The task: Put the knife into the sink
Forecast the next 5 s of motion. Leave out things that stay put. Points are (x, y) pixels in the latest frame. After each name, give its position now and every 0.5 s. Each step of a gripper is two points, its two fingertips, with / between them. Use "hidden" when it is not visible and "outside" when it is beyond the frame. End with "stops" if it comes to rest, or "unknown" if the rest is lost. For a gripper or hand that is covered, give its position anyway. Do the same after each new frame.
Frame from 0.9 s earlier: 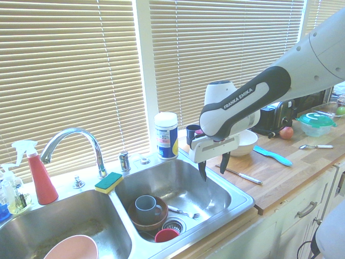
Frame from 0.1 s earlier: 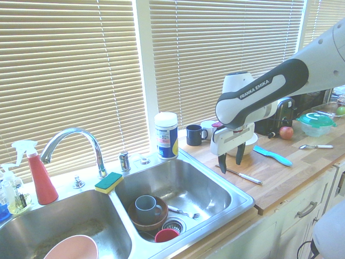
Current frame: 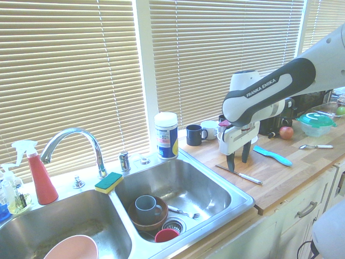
knife with white handle: (241, 175) (241, 175) (241, 175) (241, 175) (241, 175) (240, 175) (239, 176) (226, 170) (203, 173) (184, 190) (179, 205)
robot gripper: (232, 172)/(244, 162) (247, 179)/(258, 169) (246, 184)/(257, 174) (245, 186)/(256, 176) (244, 185)/(253, 178) (245, 184)/(250, 180) (246, 183)/(249, 180) (231, 176)/(235, 174) (206, 179)/(210, 177) (185, 197)/(189, 195) (178, 212)/(182, 210)

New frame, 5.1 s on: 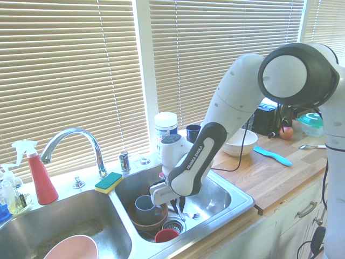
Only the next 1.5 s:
knife with white handle: (178, 207) (178, 212) (178, 215) (177, 217)

